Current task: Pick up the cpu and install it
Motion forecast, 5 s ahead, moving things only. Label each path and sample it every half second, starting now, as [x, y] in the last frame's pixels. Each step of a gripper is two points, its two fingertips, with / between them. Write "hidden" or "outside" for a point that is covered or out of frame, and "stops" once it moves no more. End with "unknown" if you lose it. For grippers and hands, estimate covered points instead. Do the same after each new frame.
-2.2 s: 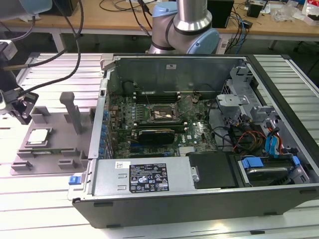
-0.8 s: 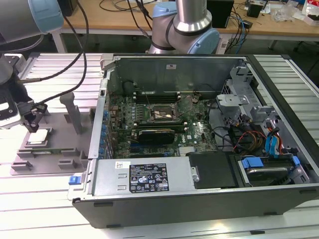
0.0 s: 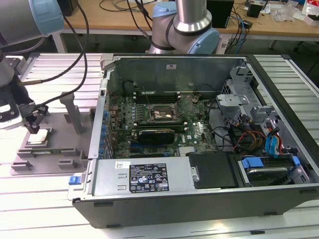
gripper: [39, 133]/[39, 133] [47, 133]/[31, 133] [50, 132]/[27, 132] [51, 133]/[28, 133] [52, 136]/[30, 136] [53, 136]/[30, 138] [54, 137]/[31, 139] stops

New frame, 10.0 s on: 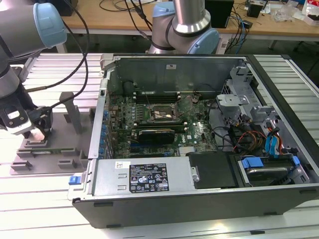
square silver CPU: [36, 135] [36, 135] [36, 135] [36, 135] [34, 133] [31, 130] [31, 129] [29, 126] [26, 122] [25, 120] [23, 117]
gripper: [50, 136]/[33, 137] [51, 136]/[32, 138] [51, 137]/[32, 139] [50, 137]/[34, 139] [48, 133]/[31, 135] [46, 131]/[29, 133] [46, 131]/[28, 132] [44, 128]/[27, 129] [42, 124]/[24, 126] [40, 121]/[22, 122] [39, 118]/[20, 120]

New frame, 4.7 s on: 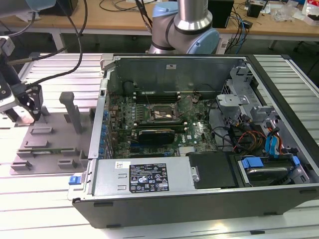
square silver CPU: [24, 118] [22, 116] [20, 114] [18, 110] [15, 107] [13, 103] [10, 100] [8, 96] [5, 93] [4, 90] [2, 87]
gripper: [40, 120]/[21, 121] [38, 117]/[20, 119] [37, 116]/[18, 117] [35, 113]/[16, 114] [33, 109]/[13, 110] [30, 105]/[10, 106] [28, 101]/[7, 102] [25, 97]/[4, 99] [24, 95]/[2, 96] [22, 92]/[1, 94] [20, 89]/outside

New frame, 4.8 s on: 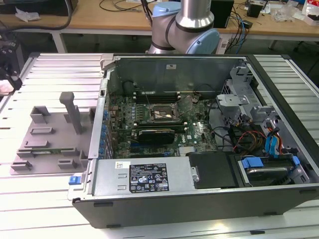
square silver CPU: [2, 88] [1, 84] [0, 79] [0, 73] [0, 69] [0, 68] [0, 67] [0, 66] [0, 65] [0, 64] [5, 64]
gripper: [21, 91]/outside [19, 87]/outside [16, 83]/outside [12, 75]/outside [10, 72]/outside [11, 72]/outside [12, 72]/outside [12, 70]/outside [11, 69]/outside [15, 68]/outside [23, 68]/outside

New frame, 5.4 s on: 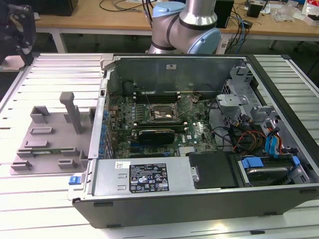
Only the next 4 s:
square silver CPU: [12, 63] [22, 63] [34, 63] [39, 63] [45, 63] [51, 63] [57, 63] [62, 63] [66, 63]
gripper: [33, 68]/[9, 69] [46, 68]/[22, 69] [54, 68]/[30, 69] [59, 68]/[35, 69] [63, 68]/[40, 69] [69, 68]/[46, 69] [73, 68]/[50, 69] [79, 68]/[56, 68] [83, 67]/[60, 68]

